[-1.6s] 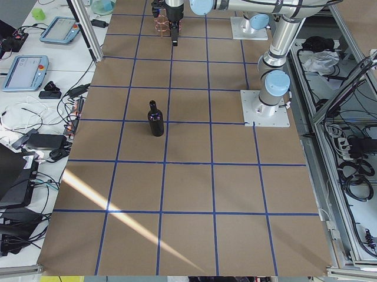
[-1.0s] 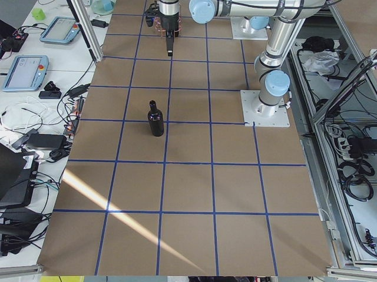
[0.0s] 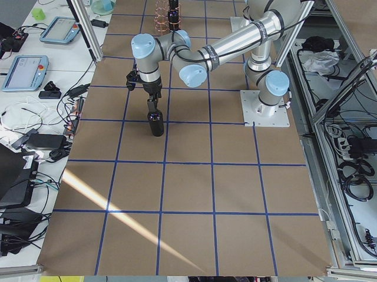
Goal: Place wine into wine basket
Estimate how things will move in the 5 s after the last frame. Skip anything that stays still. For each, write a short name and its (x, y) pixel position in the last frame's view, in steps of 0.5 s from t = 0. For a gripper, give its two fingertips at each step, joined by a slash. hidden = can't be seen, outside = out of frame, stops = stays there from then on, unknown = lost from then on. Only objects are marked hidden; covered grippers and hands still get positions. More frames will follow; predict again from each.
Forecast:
dark wine bottle: (156, 120) (156, 120) (156, 119) (163, 108) (171, 96) (184, 76) (195, 61) (202, 55) stops
robot's left gripper: (157, 113)/(160, 98) (152, 113)/(156, 99) (152, 111)/(154, 101) (157, 107)/(158, 101) (165, 90)/(166, 85) (186, 60)/(186, 55) (199, 44)/(199, 40) (203, 41)/(204, 37) (203, 40)/(203, 36) (203, 41)/(203, 37) (199, 39)/(200, 29)

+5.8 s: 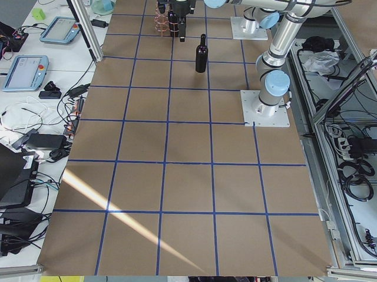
dark wine bottle: (201, 56) (201, 56) (201, 56) (201, 56) (201, 56) (201, 51) (199, 42) hidden hidden hidden hidden
robot's left gripper: (183, 41)/(182, 29) (186, 42)/(185, 29) (187, 42)/(186, 28) (188, 42)/(187, 28) (188, 42)/(187, 28) (188, 42)/(187, 28) (189, 44)/(188, 31) (186, 46)/(185, 34) (177, 45)/(176, 33) stops
robot's right gripper: (192, 14)/(193, 6) (202, 34)/(202, 25) (204, 41)/(204, 31) (203, 45)/(203, 35) (204, 45)/(203, 38) (204, 44)/(203, 41) (201, 33)/(201, 30) (196, 6)/(196, 3) outside outside outside

